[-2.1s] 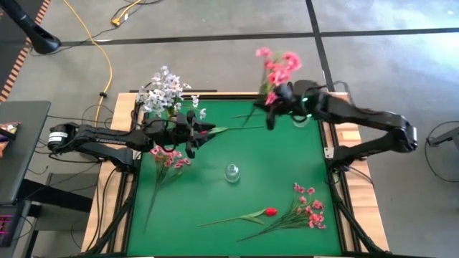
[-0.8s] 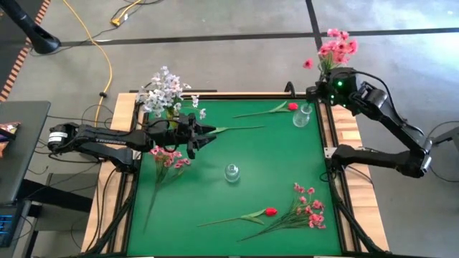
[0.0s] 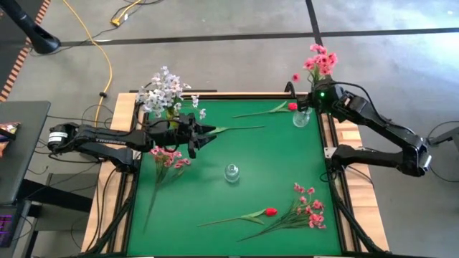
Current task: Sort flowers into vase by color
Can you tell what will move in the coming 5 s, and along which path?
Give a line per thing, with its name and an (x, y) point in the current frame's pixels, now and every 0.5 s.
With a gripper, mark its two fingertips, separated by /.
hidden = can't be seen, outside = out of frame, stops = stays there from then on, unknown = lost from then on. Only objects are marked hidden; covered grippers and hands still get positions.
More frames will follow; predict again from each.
pink flower bunch: (316, 74) (310, 78) (306, 80) stops
pink flower bunch: (295, 216) (295, 216) (295, 216) (295, 216) (295, 216) (295, 216) (295, 216) (295, 216) (295, 216) (296, 211) (291, 164)
robot's left gripper: (216, 129)/(217, 136) (216, 129)/(217, 136) (216, 129)/(217, 136) (216, 130)/(217, 137) (216, 137)/(216, 145) (216, 140)/(216, 149) (216, 136)/(217, 144) (215, 132)/(217, 140) stops
robot's right gripper: (308, 95)/(310, 94) (301, 106)/(311, 103) (297, 125)/(306, 122) (287, 143)/(296, 143) (272, 202)/(283, 203) (261, 226)/(272, 222) (271, 235)/(272, 223) (277, 232)/(274, 219) (281, 235)/(277, 222) (279, 222)/(279, 222) (265, 179)/(265, 178)

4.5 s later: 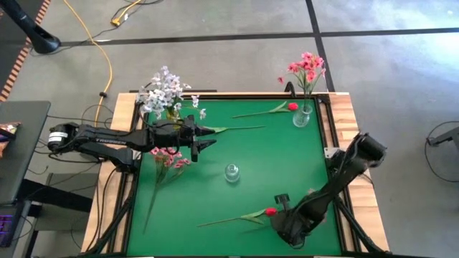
pink flower bunch: (296, 211) (291, 164) (291, 121) (312, 99) (326, 85) (345, 76) (350, 75) (345, 77) (340, 78) stops
robot's left gripper: (215, 133)/(217, 140) (215, 133)/(217, 140) (215, 134)/(217, 140) (213, 130)/(216, 136) (212, 127)/(216, 133) stops
robot's right gripper: (279, 222)/(279, 222) (265, 179)/(265, 178) (266, 128)/(266, 128) (289, 114)/(288, 113) (310, 103)/(310, 103) (327, 89)/(327, 89) (335, 88)/(334, 88) (329, 94)/(329, 93) (327, 96)/(326, 95) (325, 96)/(324, 95) (324, 99)/(321, 97)

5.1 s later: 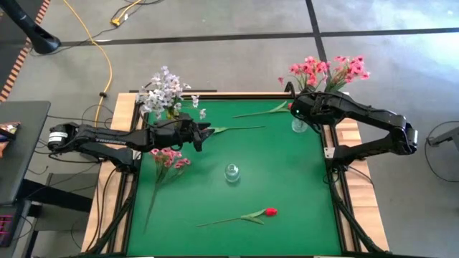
pink flower bunch: (339, 82) (336, 85) (332, 88) (330, 92) stops
pink flower bunch: (164, 173) (164, 173) (164, 173) (164, 173) (164, 173) (164, 173) (163, 173) (167, 172) (181, 173) (196, 171) (213, 149)
robot's left gripper: (211, 125)/(215, 130) (211, 125)/(215, 130) (211, 125)/(215, 130) (214, 131)/(216, 137) (200, 159)/(203, 164) (166, 181)/(172, 186) (151, 185)/(157, 191) (154, 189)/(159, 194) (160, 191)/(161, 192) (178, 183)/(178, 183) (197, 170)/(197, 170)
robot's right gripper: (324, 99)/(321, 96) (321, 110)/(316, 102) (312, 123)/(310, 114) (281, 136)/(281, 126) (257, 163)/(255, 152) (249, 178)/(246, 168) (239, 179)/(238, 172) (239, 182)/(240, 175) (236, 185)/(237, 178) (235, 186)/(236, 178) (244, 184)/(245, 176)

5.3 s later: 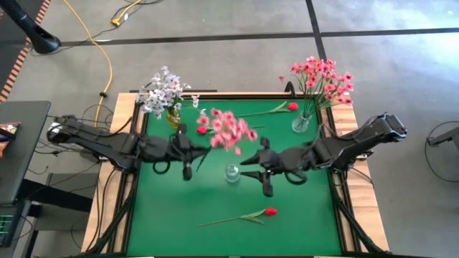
pink flower bunch: (223, 135) (211, 94) (224, 94) (255, 97) (256, 99) (255, 96) (260, 93) (280, 91) (299, 90) (296, 89) (290, 85)
robot's left gripper: (210, 150)/(210, 150) (215, 116)/(215, 116) (239, 113)/(239, 113) (261, 119)/(261, 119) (261, 120)/(261, 120) (262, 118)/(262, 118) (263, 117)/(262, 121) (254, 107)/(252, 115) stops
robot's right gripper: (241, 174)/(241, 165) (260, 143)/(260, 135) (281, 152)/(283, 146) (270, 133)/(275, 128) (258, 128)/(265, 117) (257, 126)/(261, 120) (261, 121)/(262, 121) (284, 114)/(284, 114) (303, 105)/(303, 105) (306, 104)/(307, 104) (297, 96)/(297, 96)

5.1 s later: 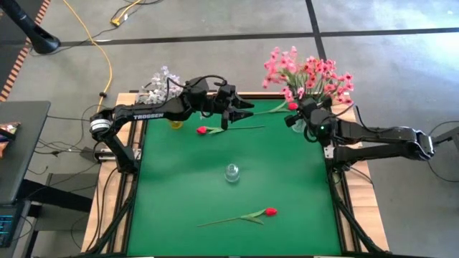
pink flower bunch: (307, 84) (308, 85) (310, 86) (314, 87) stops
pink flower bunch: (289, 84) (291, 90) (295, 90) (302, 90) (304, 92) (295, 94) (290, 93) stops
robot's left gripper: (254, 107)/(253, 114) (253, 108)/(253, 115) (254, 108)/(253, 115) (254, 109)/(254, 116) (254, 110)/(254, 117) (255, 113)/(254, 120) (253, 113)/(254, 120) (253, 115)/(253, 123) (243, 130)/(244, 139) (233, 129)/(234, 137) (237, 127)/(238, 135)
robot's right gripper: (297, 96)/(297, 96) (296, 101)/(296, 101) (301, 104)/(302, 103) (307, 105)/(307, 105) (309, 107)/(311, 107) (302, 111)/(311, 109) (297, 115)/(308, 111) (284, 129)/(292, 121) (276, 139)/(283, 130) (276, 139)/(282, 131) (271, 141)/(277, 133)

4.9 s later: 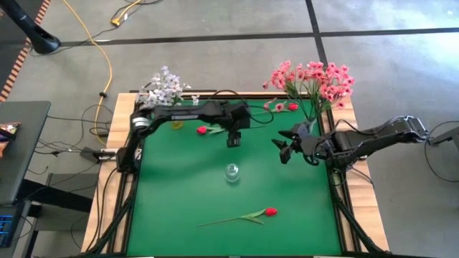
red tulip: (224, 129) (224, 129) (224, 129) (224, 129) (222, 130) (218, 134) (214, 140) (212, 150) stops
robot's left gripper: (239, 127)/(239, 135) (235, 123)/(236, 131) (229, 123)/(229, 130) (224, 125)/(224, 131) (217, 130)/(217, 133) (219, 135)/(220, 135) (214, 142)/(214, 142) (213, 151)/(213, 151) (214, 153)/(214, 153) stops
robot's right gripper: (272, 139)/(279, 132) (269, 142)/(275, 135) (269, 142)/(275, 135) (269, 142)/(275, 135) (269, 142)/(275, 135) (266, 146)/(271, 136) (253, 152)/(255, 139) (240, 148)/(241, 136) (240, 148)/(240, 137) (241, 144)/(241, 141) (240, 151)/(240, 151)

